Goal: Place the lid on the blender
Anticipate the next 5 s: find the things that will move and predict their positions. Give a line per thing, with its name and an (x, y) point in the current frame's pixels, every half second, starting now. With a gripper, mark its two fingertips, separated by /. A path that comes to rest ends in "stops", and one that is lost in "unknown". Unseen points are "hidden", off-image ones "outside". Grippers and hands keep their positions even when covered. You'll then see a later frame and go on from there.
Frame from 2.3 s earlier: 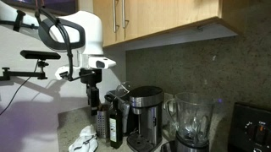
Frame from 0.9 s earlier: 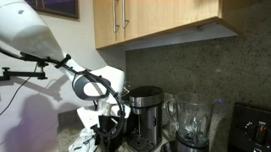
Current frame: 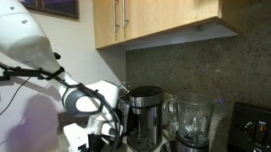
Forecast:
gripper: outside outside outside outside outside outside outside outside outside (120, 146)/(116, 142) (139, 126)/(134, 123)

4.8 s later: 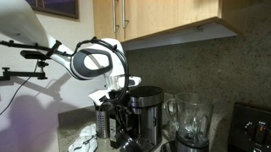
black blender lid: (132, 145) (146, 122) (151, 98) (155, 80) (165, 76) (180, 81) (190, 86) (194, 91) (197, 95) (196, 96) (196, 99)
gripper: (130, 135)/(126, 131) (144, 113)/(140, 111) (147, 87)/(143, 87) (146, 69)/(143, 71) (158, 68)/(155, 69) (172, 76)/(168, 76) (177, 77)/(173, 78) (182, 87)/(178, 87) (186, 89)/(182, 89) (184, 93)/(180, 91) (184, 94)/(180, 93)

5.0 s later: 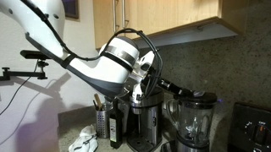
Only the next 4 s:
gripper: (184, 94)/(180, 93) (186, 95)/(178, 91) (185, 96)/(176, 91) (184, 94)/(174, 89) (180, 85)/(171, 83) (168, 86)/(160, 85) (150, 90)/(143, 89) (130, 87)/(123, 89) (116, 91)/(110, 93)

